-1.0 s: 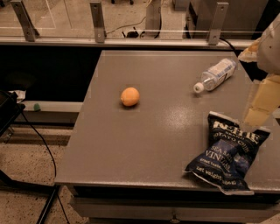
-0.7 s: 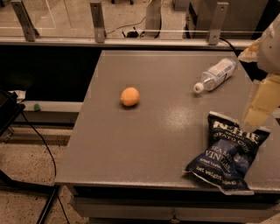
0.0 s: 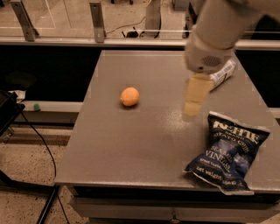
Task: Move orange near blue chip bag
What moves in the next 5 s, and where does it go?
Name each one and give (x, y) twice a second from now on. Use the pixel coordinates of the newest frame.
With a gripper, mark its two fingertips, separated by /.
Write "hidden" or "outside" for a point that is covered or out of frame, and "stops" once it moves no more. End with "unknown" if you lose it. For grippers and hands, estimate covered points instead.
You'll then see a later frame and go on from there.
orange: (130, 97) (130, 97) (130, 97) (130, 97) (130, 97) (130, 97) (130, 97) (134, 94) (146, 87) (176, 100) (201, 117)
robot gripper: (188, 119)/(184, 60) (179, 119)/(173, 61) (166, 117)/(161, 61) (147, 115)/(143, 63) (133, 114)/(130, 67) (128, 114)/(127, 76) (126, 106)/(128, 91) (130, 103)/(131, 87) (141, 97)/(142, 81) (172, 110)/(170, 91) (198, 128)/(194, 107)

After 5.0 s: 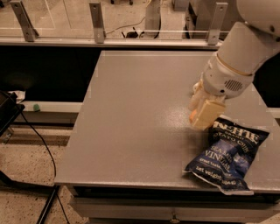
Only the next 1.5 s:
orange: (201, 117) (205, 133) (205, 138) (202, 137)
blue chip bag: (229, 154) (232, 156) (235, 158) (237, 160)
robot gripper: (198, 128)/(194, 107) (202, 144)/(198, 122) (206, 154)/(198, 119) (211, 162)/(196, 108)

